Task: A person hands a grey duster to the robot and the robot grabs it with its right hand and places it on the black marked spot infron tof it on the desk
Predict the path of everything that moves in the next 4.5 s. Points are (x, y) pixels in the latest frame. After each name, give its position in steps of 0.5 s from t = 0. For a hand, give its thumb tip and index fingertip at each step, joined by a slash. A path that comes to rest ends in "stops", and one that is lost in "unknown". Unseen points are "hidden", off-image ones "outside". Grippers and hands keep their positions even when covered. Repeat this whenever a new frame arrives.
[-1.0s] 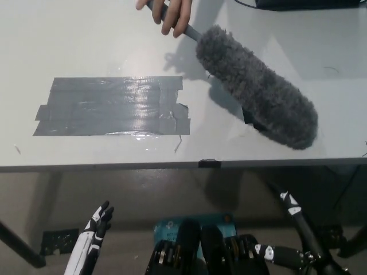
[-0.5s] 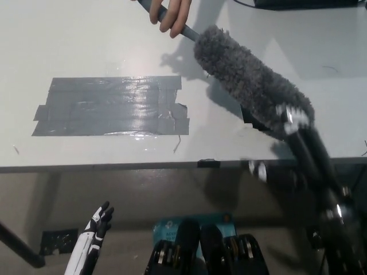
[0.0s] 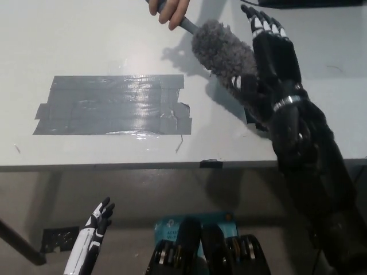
grey fluffy duster: (243, 73) (243, 73) (248, 69) (265, 51) (284, 53) (285, 95) (285, 108) (284, 109) (285, 109) (280, 110)
left robot hand: (110, 221)/(108, 198) (111, 214)/(110, 192) (113, 212)/(112, 190) (114, 210)/(113, 188) (114, 209)/(114, 187) (114, 209)/(115, 187) (115, 209)/(115, 187) (115, 209)/(115, 187) (115, 205)/(116, 184) (117, 203)/(118, 181)
right robot hand: (233, 80)/(243, 6) (226, 91)/(235, 27) (228, 81)/(237, 22) (243, 60)/(250, 6) (261, 63)/(261, 10) (259, 101)/(257, 56) (252, 107)/(255, 63) (256, 70)/(268, 13) (264, 98)/(281, 25) (256, 212)/(284, 143)

